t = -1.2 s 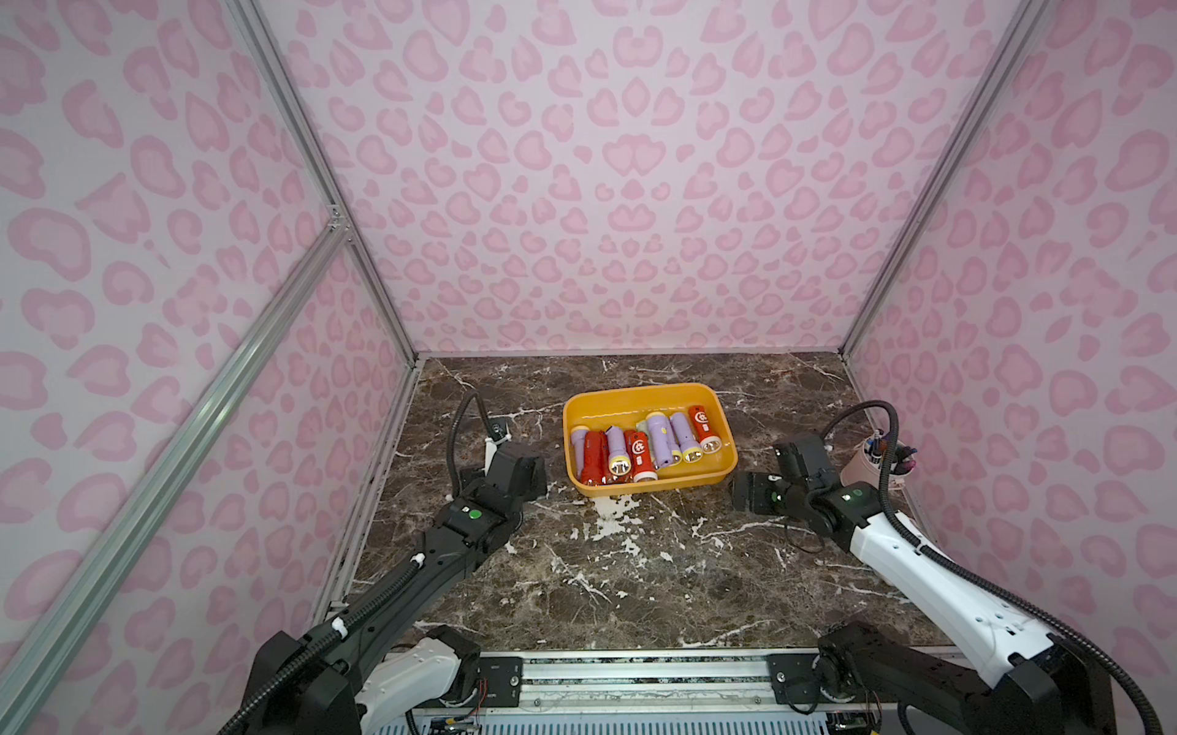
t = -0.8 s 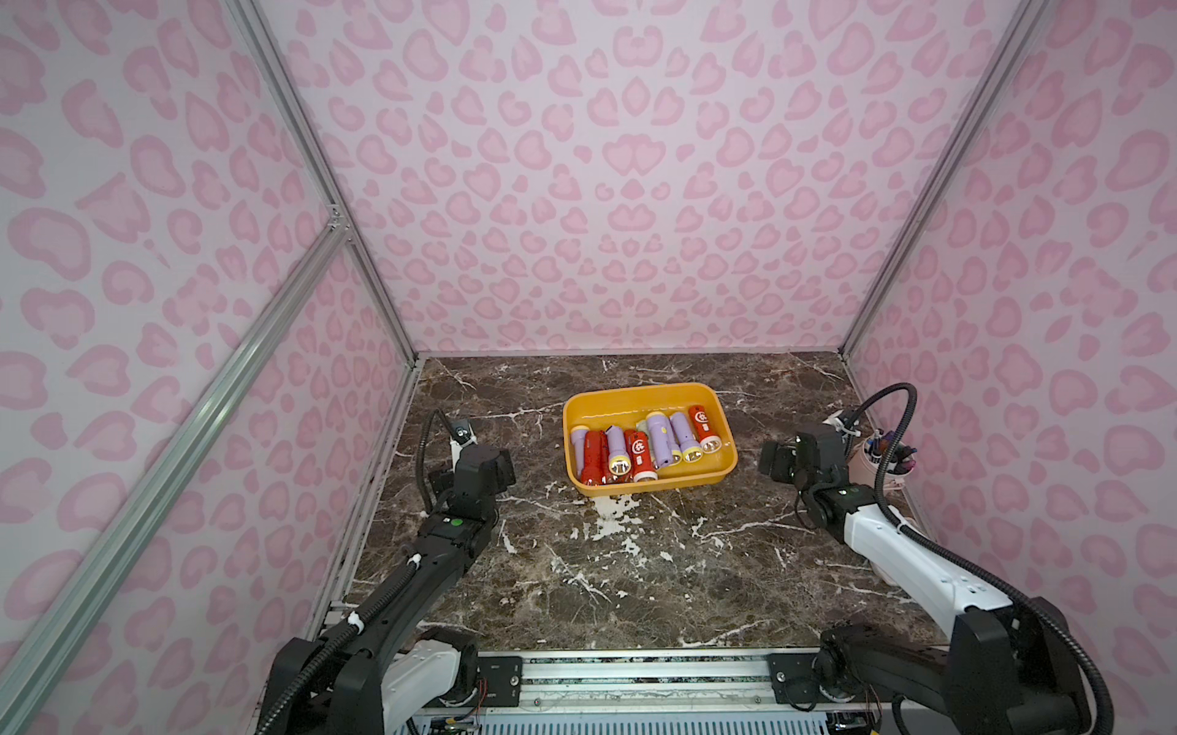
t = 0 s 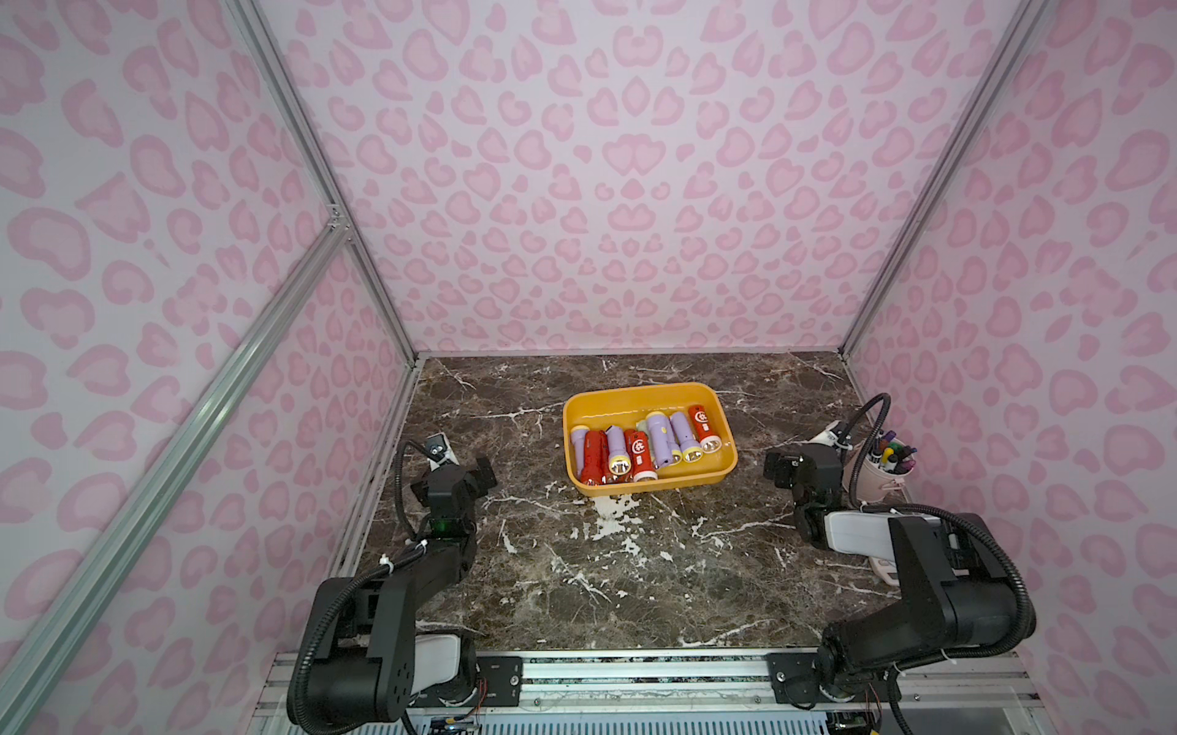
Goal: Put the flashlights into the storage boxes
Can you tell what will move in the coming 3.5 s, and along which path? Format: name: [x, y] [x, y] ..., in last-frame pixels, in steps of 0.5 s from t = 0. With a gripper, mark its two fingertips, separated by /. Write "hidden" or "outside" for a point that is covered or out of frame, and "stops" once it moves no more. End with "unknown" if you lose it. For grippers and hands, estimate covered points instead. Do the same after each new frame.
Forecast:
robot's left gripper: [430, 468]/[477, 453] [445, 459]/[490, 449] stops

